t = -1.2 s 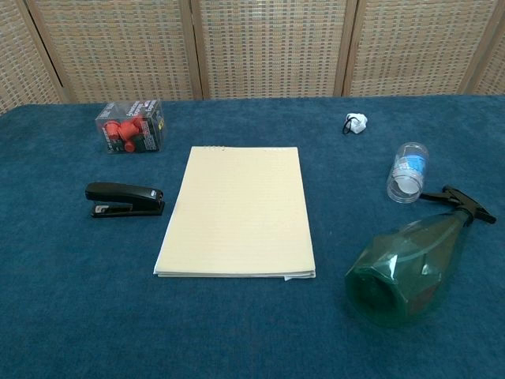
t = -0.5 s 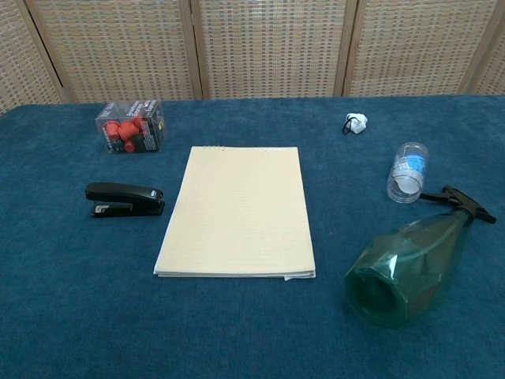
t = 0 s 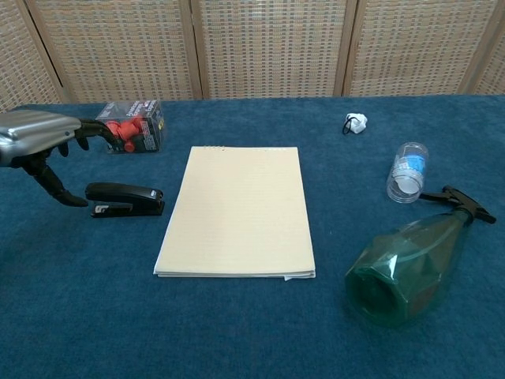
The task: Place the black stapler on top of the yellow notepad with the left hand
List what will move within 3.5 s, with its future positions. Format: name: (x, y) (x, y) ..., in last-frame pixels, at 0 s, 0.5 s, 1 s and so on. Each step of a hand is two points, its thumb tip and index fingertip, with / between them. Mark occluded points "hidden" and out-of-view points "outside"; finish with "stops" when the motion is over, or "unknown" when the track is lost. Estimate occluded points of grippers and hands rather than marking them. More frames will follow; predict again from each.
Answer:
black stapler: (125, 200) (125, 200) (125, 200) (126, 200) (124, 200) (140, 162) (204, 176) (229, 192)
left robot hand: (86, 204)/(118, 146) (126, 217)/(144, 182) (134, 210)/(144, 188) (137, 216)/(144, 191) (136, 216)/(141, 190) (153, 178)/(157, 150) (214, 193)/(222, 166) (238, 210)/(247, 182)

